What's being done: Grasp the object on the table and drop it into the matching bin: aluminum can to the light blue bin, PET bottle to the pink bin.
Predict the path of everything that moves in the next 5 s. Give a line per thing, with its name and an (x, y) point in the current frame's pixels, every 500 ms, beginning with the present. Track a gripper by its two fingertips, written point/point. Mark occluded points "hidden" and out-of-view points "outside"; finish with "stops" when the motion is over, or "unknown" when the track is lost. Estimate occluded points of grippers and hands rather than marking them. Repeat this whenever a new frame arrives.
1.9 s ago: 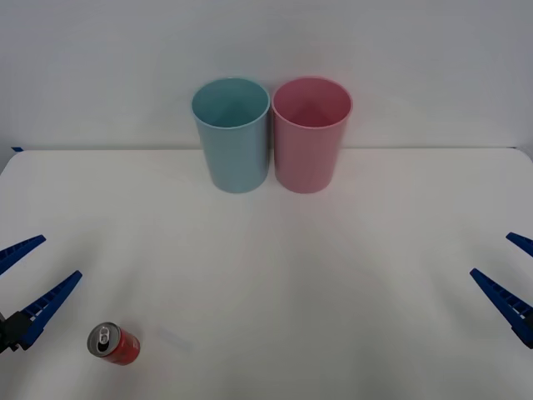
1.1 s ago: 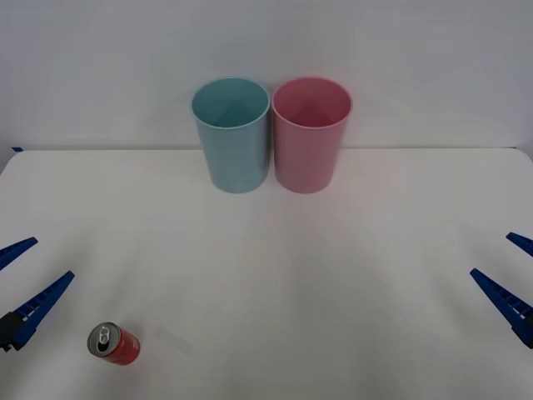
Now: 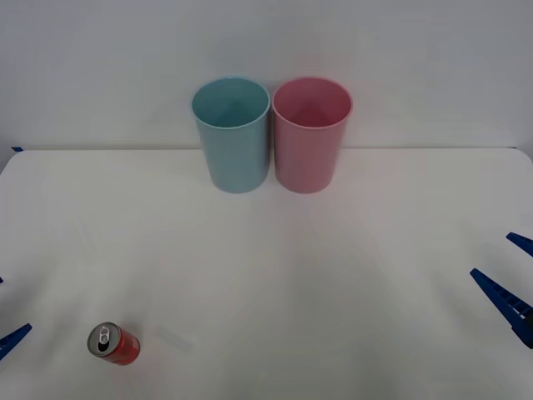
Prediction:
red aluminum soda can: (114, 343) (114, 343) (114, 343) (114, 343) (114, 343) (114, 343) (114, 343) (114, 343) (113, 338) (108, 323) (94, 280)
robot's left gripper: (27, 329)/(1, 286) (37, 364)/(18, 311) (52, 384)/(38, 328) (74, 388)/(59, 332) (104, 377)/(83, 326) (126, 367)/(102, 320) (141, 359)/(117, 314) (137, 349)/(123, 323) (130, 333)/(129, 330) (125, 317)/(123, 314) (114, 284)/(111, 282)

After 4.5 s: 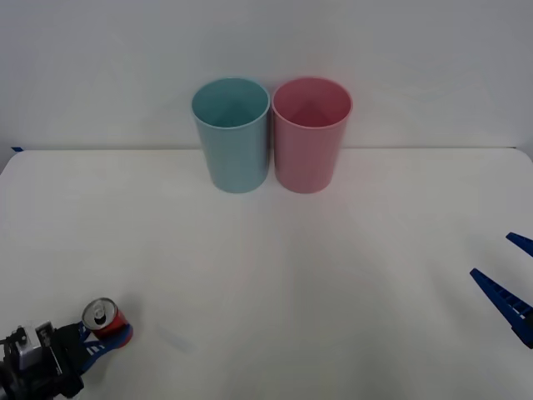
red aluminum soda can: (107, 323) (93, 277) (78, 232) (87, 176) (114, 114) (153, 73) (186, 54) (209, 45) (219, 50) hidden hidden
robot's left gripper: (124, 315)/(122, 312) (113, 281)/(110, 279) (89, 230)/(87, 229) (99, 170)/(97, 168) (132, 107)/(130, 106) (169, 65)/(166, 65) (202, 50)/(199, 50) (224, 40)/(221, 39) (236, 43)/(221, 38) (248, 50)/(208, 37) (221, 67)/(180, 52)

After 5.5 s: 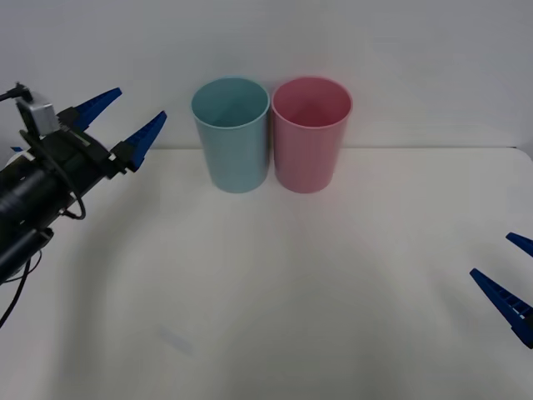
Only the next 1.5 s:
robot's left gripper: (158, 116)/(117, 93) (87, 169)/(44, 141) (32, 230)/outside (25, 275)/outside

